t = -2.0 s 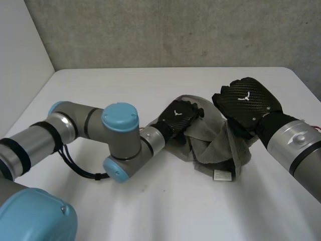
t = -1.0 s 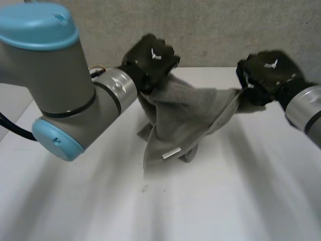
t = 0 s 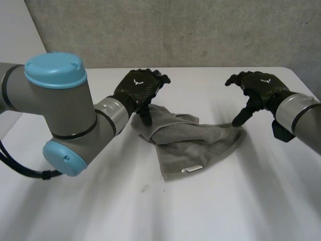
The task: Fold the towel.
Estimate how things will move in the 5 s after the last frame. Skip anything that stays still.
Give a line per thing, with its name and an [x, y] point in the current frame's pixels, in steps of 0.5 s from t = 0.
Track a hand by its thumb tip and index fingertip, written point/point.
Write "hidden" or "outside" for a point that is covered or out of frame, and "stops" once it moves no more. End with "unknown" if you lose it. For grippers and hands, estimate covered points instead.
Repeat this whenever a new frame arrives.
gray towel: [185, 141] [185, 141] [175, 98] [159, 53] [155, 105] [161, 128] [176, 133] [176, 133] [176, 133] [176, 136] [177, 141]
left robot hand: [148, 124]/[169, 82] [150, 130]/[159, 102] [139, 81]/[147, 66] [125, 40]/[137, 22] [132, 108]/[151, 77] [122, 136]/[142, 102] [101, 138]/[116, 108] [111, 149]/[125, 122] [115, 146]/[124, 132] [112, 141]/[122, 122] [107, 136]/[122, 106]
right robot hand: [235, 124]/[227, 84] [226, 131]/[218, 107] [236, 88]/[229, 77] [252, 42]/[242, 31] [238, 116]/[225, 99] [245, 142]/[230, 119] [266, 137]/[249, 108] [235, 135]/[222, 113] [222, 136]/[213, 124] [223, 134]/[214, 121] [228, 131]/[217, 115]

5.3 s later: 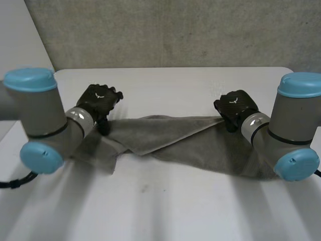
gray towel: [178, 144] [174, 147] [171, 150] [171, 150] [171, 147] [175, 149] [176, 135] [172, 136] [171, 136] [173, 135] [168, 102]
left robot hand: [105, 133]/[121, 97] [111, 146]/[128, 114] [120, 163]/[138, 134] [141, 188]/[154, 159] [139, 172]/[149, 154] [113, 149]/[121, 142] [110, 111]/[123, 75] [156, 163]/[167, 123] [172, 170]/[177, 147] [132, 149]/[138, 136] [109, 79]/[118, 65]
right robot hand: [230, 130]/[218, 111] [231, 131]/[219, 113] [232, 133]/[220, 114] [232, 135]/[220, 116] [234, 131]/[221, 113] [232, 137]/[219, 121] [218, 104]/[205, 83] [217, 116]/[204, 95] [217, 127]/[204, 106] [230, 135]/[217, 117] [235, 75]/[224, 55]

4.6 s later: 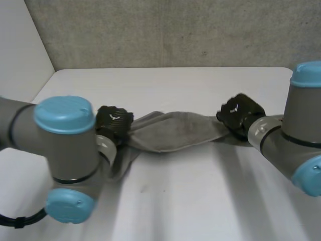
gray towel: [173, 135] [167, 93] [166, 84] [173, 113] [175, 122] [175, 120] [181, 129] [183, 145] [176, 134] stops
left robot hand: [122, 144]/[128, 133] [106, 63]/[115, 49] [90, 81]/[100, 63] [91, 129]/[103, 110] [91, 150]/[104, 129] [85, 155]/[97, 134] [74, 167]/[91, 142] [82, 147]/[96, 130] [98, 115]/[107, 101] [91, 130]/[105, 100] [86, 138]/[104, 100]
right robot hand: [233, 136]/[220, 119] [235, 59]/[225, 39] [231, 97]/[217, 73] [243, 142]/[231, 116] [258, 153]/[249, 134] [272, 149]/[264, 134] [294, 160]/[273, 137] [283, 137]/[267, 119] [248, 109]/[241, 92] [265, 137]/[256, 119] [257, 152]/[245, 133]

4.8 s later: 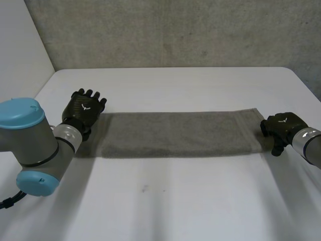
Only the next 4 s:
gray towel: [176, 134] [177, 136] [179, 139] stops
left robot hand: [86, 138]/[104, 100] [85, 139]/[104, 100] [84, 140]/[103, 101] [85, 140]/[104, 101] [110, 139]/[132, 96] [103, 134]/[124, 89] [94, 131]/[113, 85] [95, 135]/[114, 90] [96, 138]/[115, 92]
right robot hand: [275, 153]/[265, 135] [228, 150]/[214, 130] [181, 146]/[164, 125] [150, 149]/[130, 126] [217, 157]/[204, 134] [185, 158]/[167, 135] [173, 152]/[155, 125] [220, 148]/[208, 120] [235, 155]/[223, 134]

